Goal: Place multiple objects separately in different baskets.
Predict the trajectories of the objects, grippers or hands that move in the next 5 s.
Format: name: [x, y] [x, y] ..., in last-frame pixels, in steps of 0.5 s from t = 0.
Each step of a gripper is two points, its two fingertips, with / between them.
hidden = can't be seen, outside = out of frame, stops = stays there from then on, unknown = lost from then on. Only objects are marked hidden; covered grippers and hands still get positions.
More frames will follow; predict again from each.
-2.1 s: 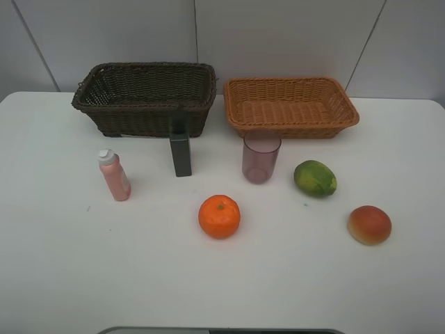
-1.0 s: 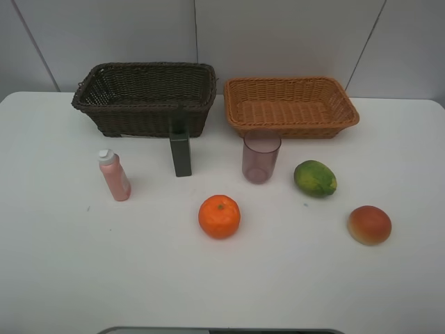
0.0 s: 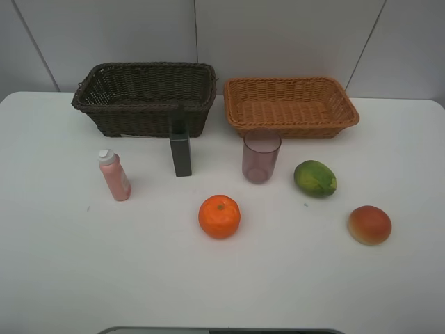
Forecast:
green mango: [315, 179] [315, 179] [315, 179] [315, 179] [315, 179] [315, 179] [316, 177] [320, 163] [326, 140] [322, 88] [302, 93]
black robot gripper: outside outside outside outside [316, 189]/[332, 164] [307, 196]/[324, 166] [305, 198]/[322, 167] [308, 183]/[326, 153] [311, 160]/[332, 131] [302, 97]/[338, 84] [287, 100]/[317, 90]

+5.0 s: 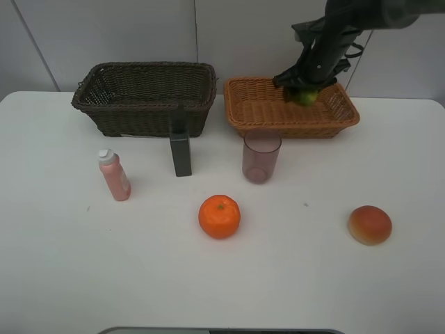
green mango: [302, 93] [304, 103] [309, 103] [319, 100] [324, 99] stops
red-yellow peach: [369, 225] [369, 225] [369, 225] [369, 225] [369, 225] [369, 225] [369, 225] [370, 225] [369, 226] [370, 218] [366, 174]
black robot gripper: [287, 99]/[317, 89] [288, 106]/[322, 99] [299, 120]/[341, 113] [315, 137]/[362, 130] [330, 171]/[382, 163] [339, 208]/[392, 201] [341, 227]/[394, 219] [344, 233]/[394, 223] [348, 235]/[391, 224] [349, 226]/[392, 216] [343, 182]/[388, 171]

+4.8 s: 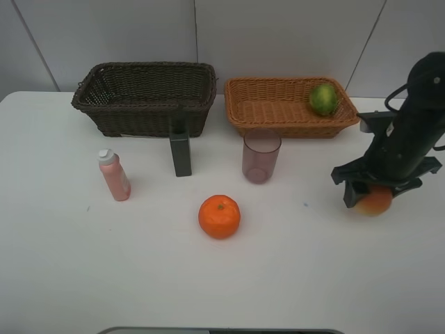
red-yellow peach: [372, 198] [353, 126] [312, 101] [285, 92] [274, 104] [274, 107] [274, 107] hidden hidden hidden hidden
black robot gripper: [349, 206]/[394, 195] [330, 133]/[374, 122] [294, 107]/[331, 97] [270, 96]/[304, 87] [261, 102]/[298, 95] [264, 91]/[306, 84] [264, 102]/[310, 94] [256, 133]/[306, 121] [248, 164]/[301, 149] [215, 206]/[275, 171] [197, 225]/[261, 184]

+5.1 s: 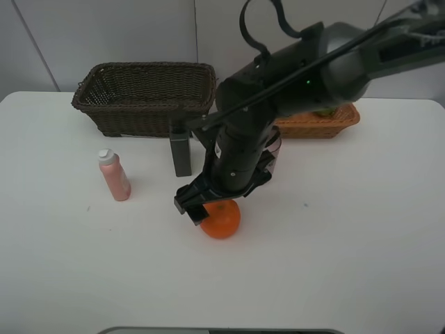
orange: [219, 216] [219, 216] [219, 217] [219, 218] [226, 199] [249, 134] [277, 81] [288, 94] [299, 107] [308, 110] [311, 110]
black robot gripper: [197, 223]/[261, 184] [197, 232]/[247, 201] [199, 235]/[242, 208] [201, 234]/[241, 210] [206, 215]/[248, 191] [226, 150]/[271, 127] [255, 93]/[298, 81] [269, 100]/[308, 93] [282, 107]/[318, 105] [285, 96]/[328, 94] [285, 94]/[333, 90]

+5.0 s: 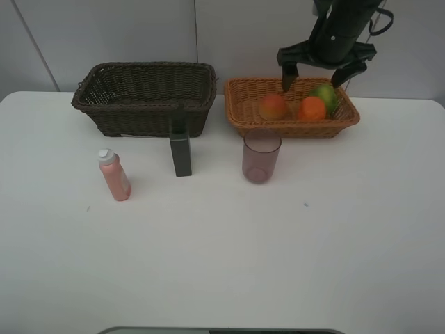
black robot gripper: [286, 91]/[334, 87] [273, 126]/[321, 124] [257, 146]/[308, 146] [257, 159]/[301, 158] [264, 161]/[289, 161] [270, 163]/[282, 163] [274, 155]/[281, 155] [274, 154]/[282, 155] [268, 158]/[277, 159] [265, 163]/[274, 165] [264, 157]/[273, 159]

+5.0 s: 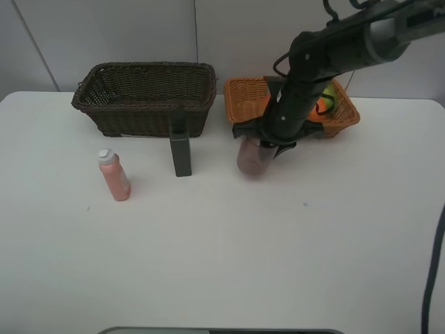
translucent purple cup: [258, 151] [238, 101] [188, 50] [171, 69] [156, 94] [145, 97] [140, 95] stops
black robot gripper: [264, 156]/[273, 158] [247, 104]/[255, 106] [197, 53]/[203, 54] [174, 72]/[180, 72] [166, 83]/[193, 78] [183, 73]/[223, 66] [242, 78]/[289, 71] outside outside outside outside

